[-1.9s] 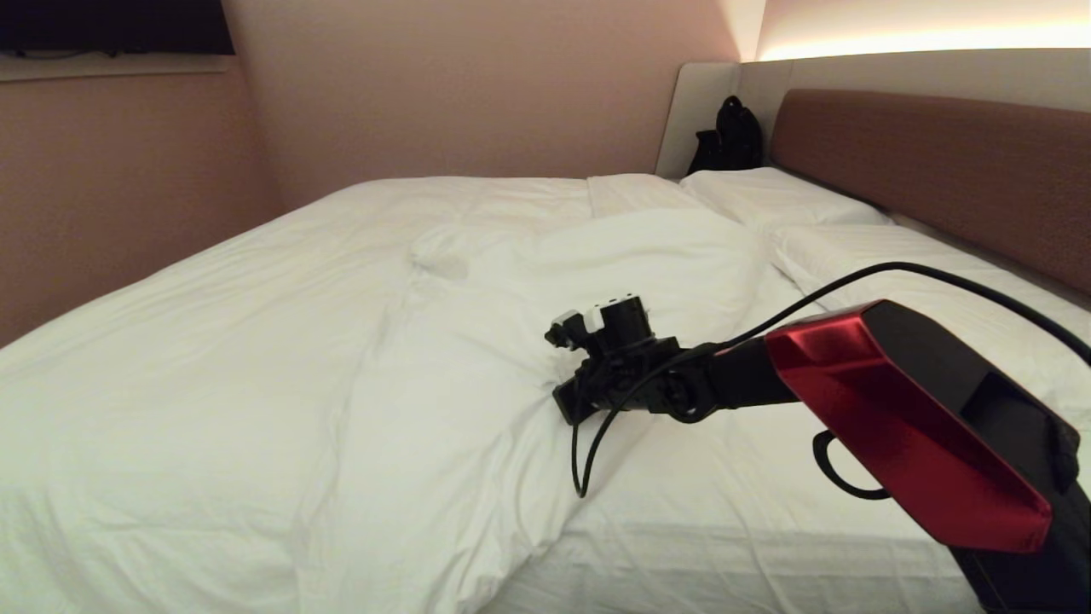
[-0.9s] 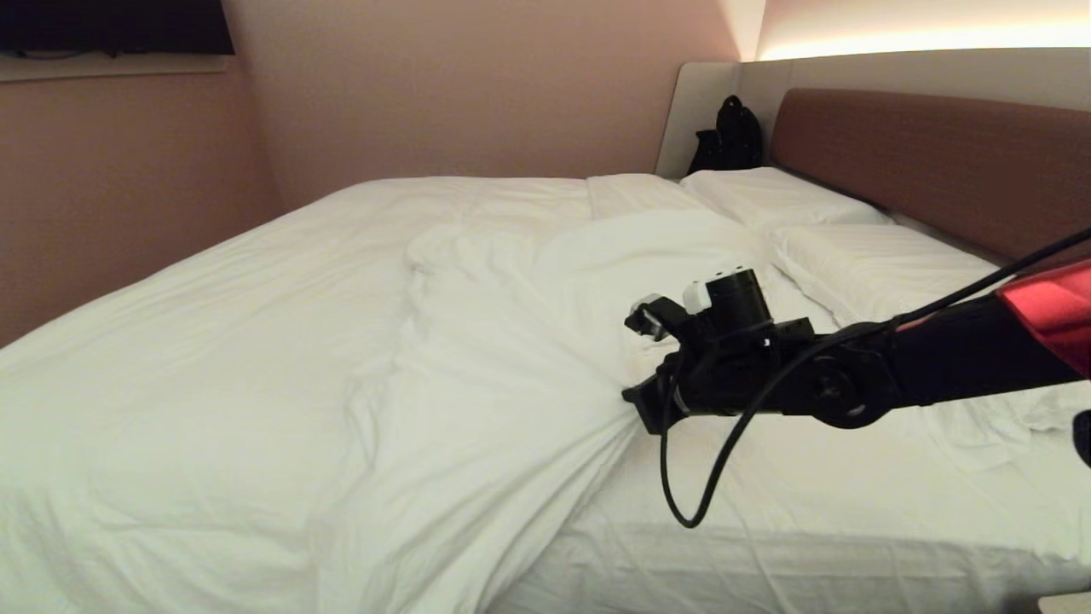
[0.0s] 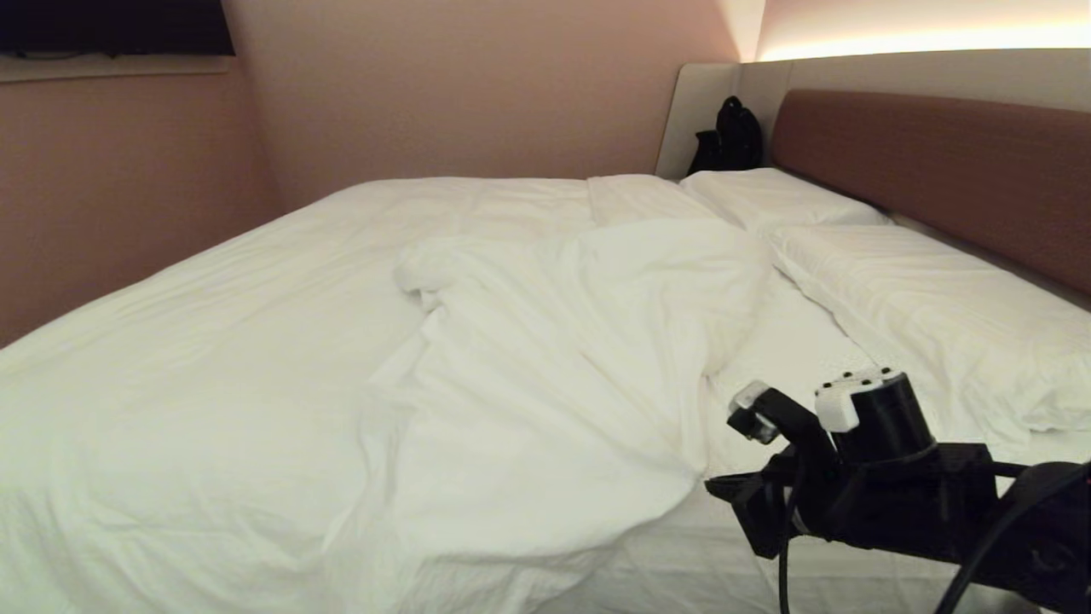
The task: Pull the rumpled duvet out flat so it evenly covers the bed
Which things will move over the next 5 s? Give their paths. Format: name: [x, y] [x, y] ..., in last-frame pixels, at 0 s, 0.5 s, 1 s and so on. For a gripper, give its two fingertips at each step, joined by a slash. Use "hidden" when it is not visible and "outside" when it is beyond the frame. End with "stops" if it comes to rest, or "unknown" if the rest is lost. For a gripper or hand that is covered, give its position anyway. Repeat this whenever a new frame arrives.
robot's right gripper: [712, 486]/[713, 486] [742, 462]/[743, 462] [723, 366]/[723, 365] [646, 278]/[684, 263] [572, 292]/[625, 269] [514, 327]/[572, 296] [466, 375]/[527, 332] [429, 415]/[491, 361] [423, 444]/[481, 387] [436, 457]/[489, 403] [457, 461]/[486, 430]

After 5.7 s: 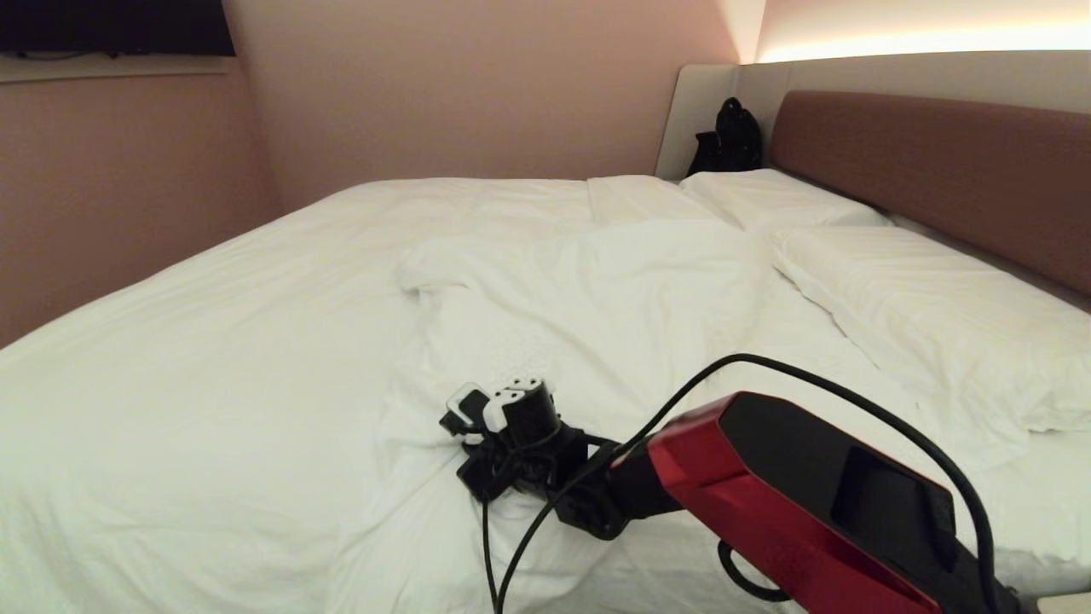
white duvet: [390, 399] [392, 399] [395, 401] [405, 405] [411, 407] stops
robot's right gripper: [476, 440]/[477, 438] [504, 412]/[506, 410] [567, 412]/[569, 410] [599, 479]/[601, 477] [611, 570]/[613, 567] [624, 611]/[626, 608] outside/[631, 575] [547, 513]/[610, 450] [526, 361]/[586, 322] [509, 306]/[510, 306] [481, 329]/[481, 329]

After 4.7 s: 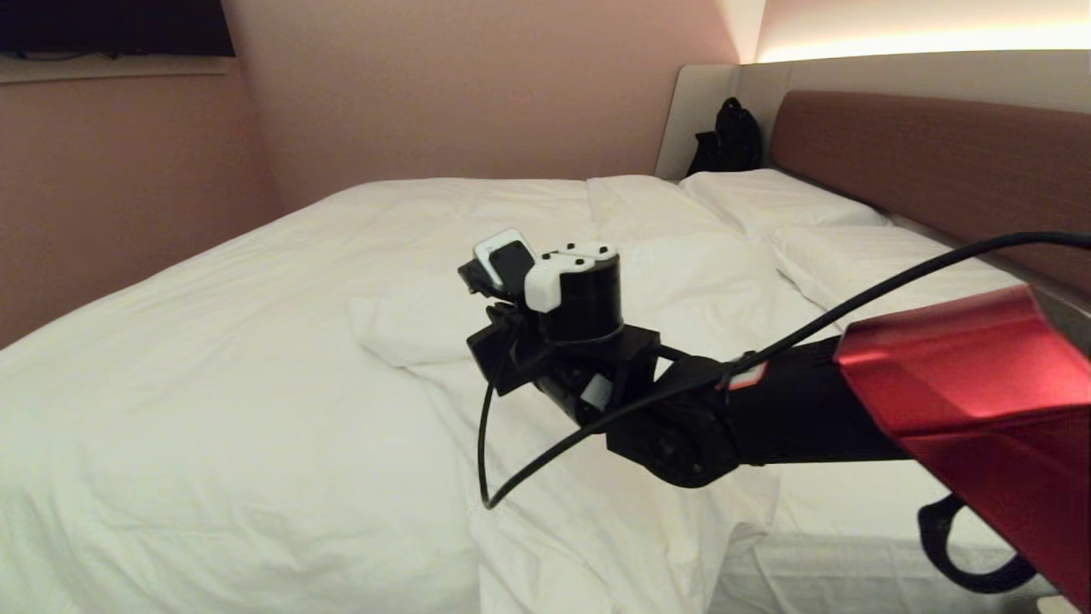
white duvet: [418, 408] [418, 408] [418, 408] [418, 408] [418, 408] [418, 408] [418, 408] [419, 408] [424, 408] [432, 409] [445, 411]
robot's right gripper: [495, 308]/[496, 308] [479, 343]/[479, 343] [474, 376]/[485, 368] [462, 399]/[504, 369] [443, 443]/[495, 395] [476, 409]/[530, 365] [518, 390]/[554, 364] [534, 371]/[535, 371] [578, 392]/[579, 391] [656, 413]/[657, 413] [730, 419]/[732, 418]

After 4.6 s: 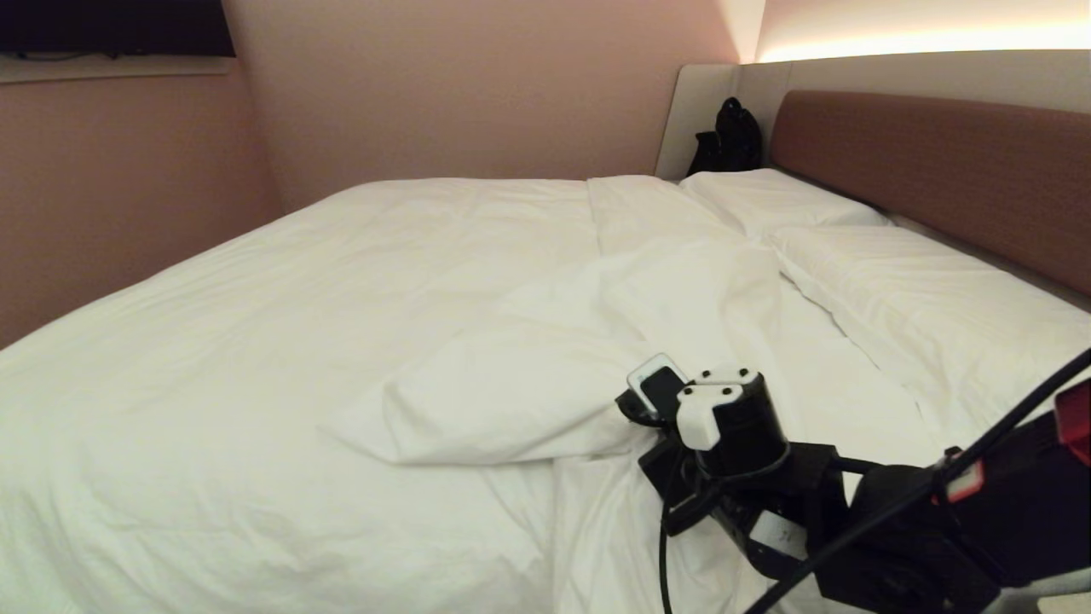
white duvet: [433, 409] [447, 412] [461, 414] [473, 417] [482, 419] [487, 420] [489, 420] [510, 417] [532, 416] [528, 419] [491, 420]
robot's right gripper: [671, 419]/[672, 418] [746, 419]/[747, 419] [819, 449]/[821, 448] [894, 481]/[896, 480] [954, 507]/[956, 507] [972, 516]/[976, 515] [928, 525]/[1011, 503] [953, 398]/[1077, 376] [1081, 348]/outside [1050, 444]/outside outside

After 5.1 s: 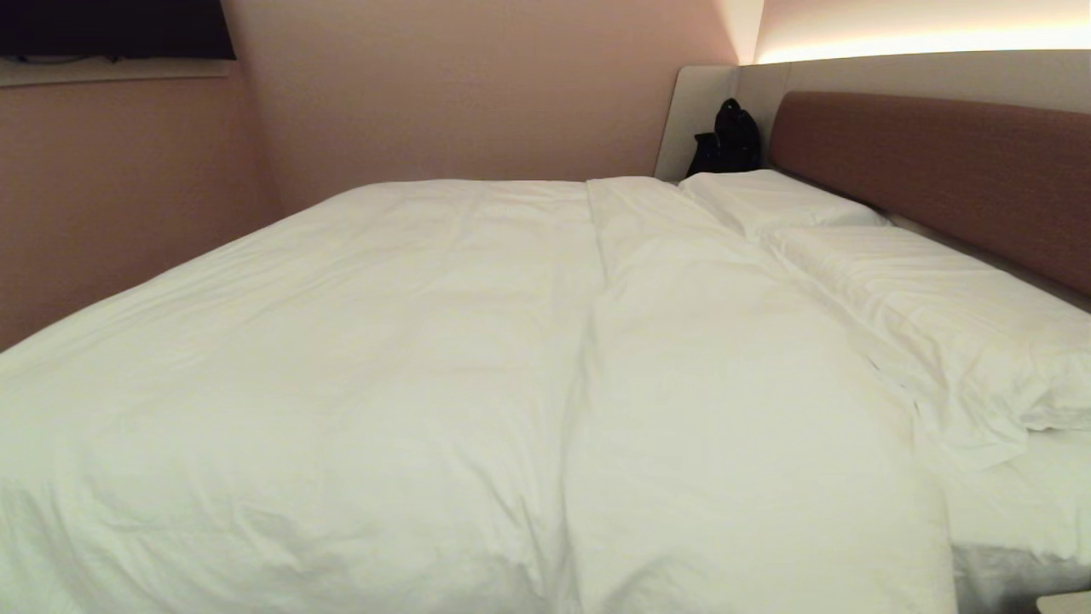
robot's right gripper: outside outside [1020, 342]/[1020, 342] [848, 391]/[849, 391] [991, 414]/[992, 414] [1020, 482]/[1020, 482] [957, 402]/[958, 402] [905, 334]/[933, 350] [869, 344]/[908, 364] [856, 378]/[899, 396] [857, 368]/[896, 386]

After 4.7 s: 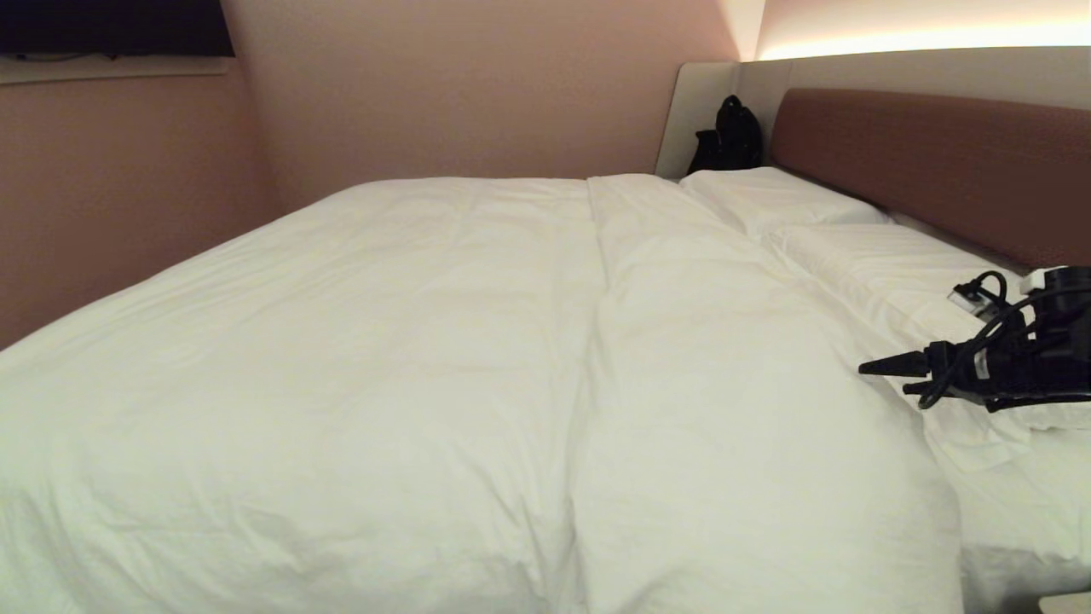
robot's right gripper: [858, 371]/[900, 389] [854, 371]/[893, 389] [848, 385]/[885, 403] [860, 400]/[862, 401] [865, 399]/[865, 399] [905, 406]/[905, 406] [919, 411]/[920, 411] [939, 422]/[939, 422] [938, 438]/[939, 438] [934, 432]/[947, 437] [929, 424]/[972, 437]

